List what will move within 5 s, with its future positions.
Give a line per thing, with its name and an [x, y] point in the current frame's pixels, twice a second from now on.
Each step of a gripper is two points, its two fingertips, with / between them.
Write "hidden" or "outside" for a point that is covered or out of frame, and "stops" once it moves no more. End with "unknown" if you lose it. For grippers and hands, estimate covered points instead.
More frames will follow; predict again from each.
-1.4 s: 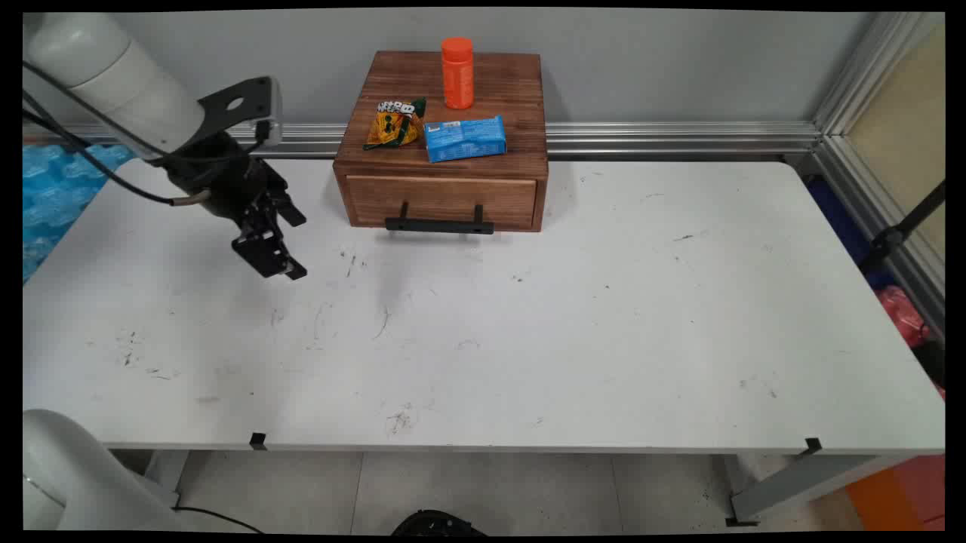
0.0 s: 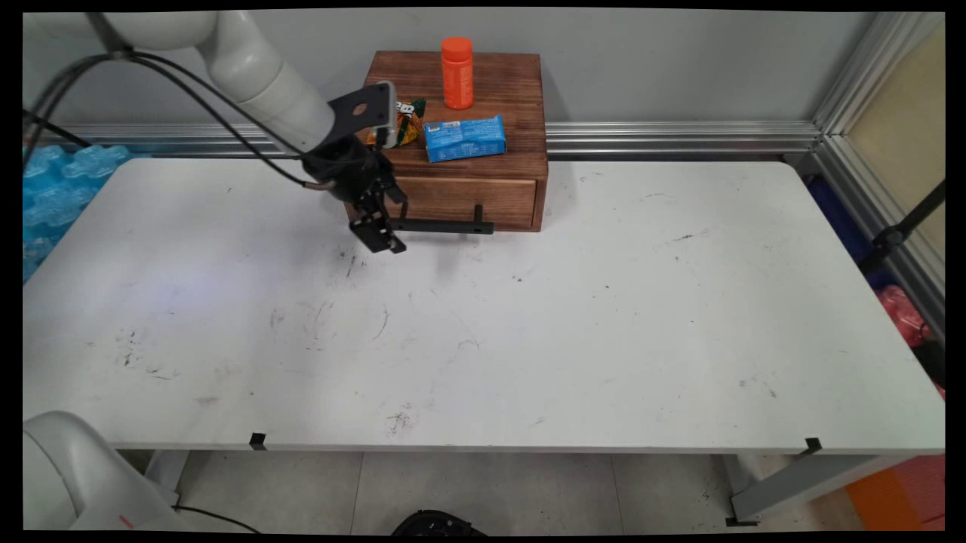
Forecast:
wooden drawer with black handle: [444, 164] [444, 164] [444, 164] [444, 164] [444, 164] [444, 167] [443, 176] [441, 187] [440, 201] [439, 217] [438, 233]
robot gripper: [403, 198]/[401, 249] [414, 199]/[413, 249] [425, 201]/[425, 250] [433, 206]/[434, 254] [435, 217]/[437, 265] [439, 227]/[441, 275] [441, 239]/[442, 289] [437, 255]/[439, 307] [432, 274]/[434, 329] [427, 296]/[429, 353] [422, 318]/[424, 377]

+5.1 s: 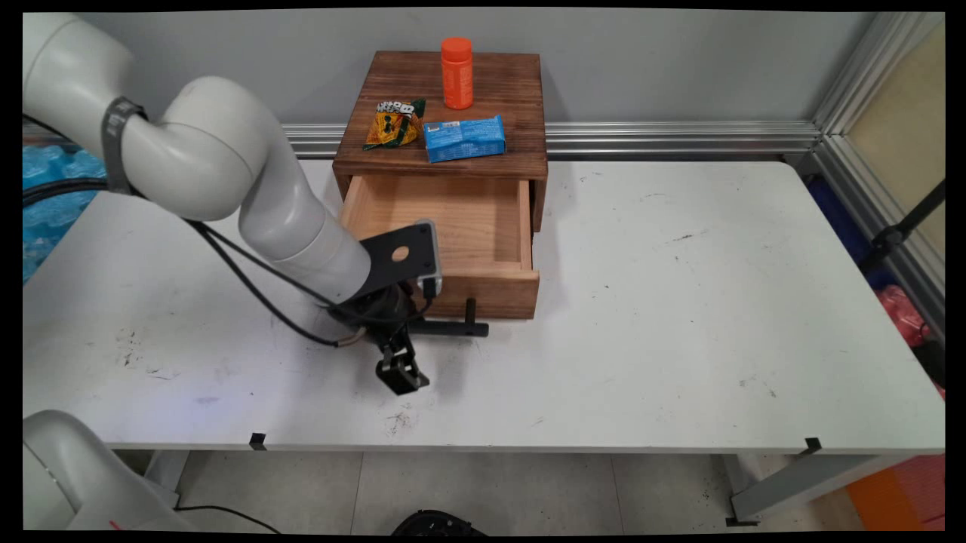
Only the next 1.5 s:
wooden drawer with black handle: [438, 237] [435, 256] [433, 269] [433, 273]
robot gripper: [421, 324]/[423, 383] [412, 351]/[413, 417] [411, 372]/[413, 440] [418, 377]/[420, 446]

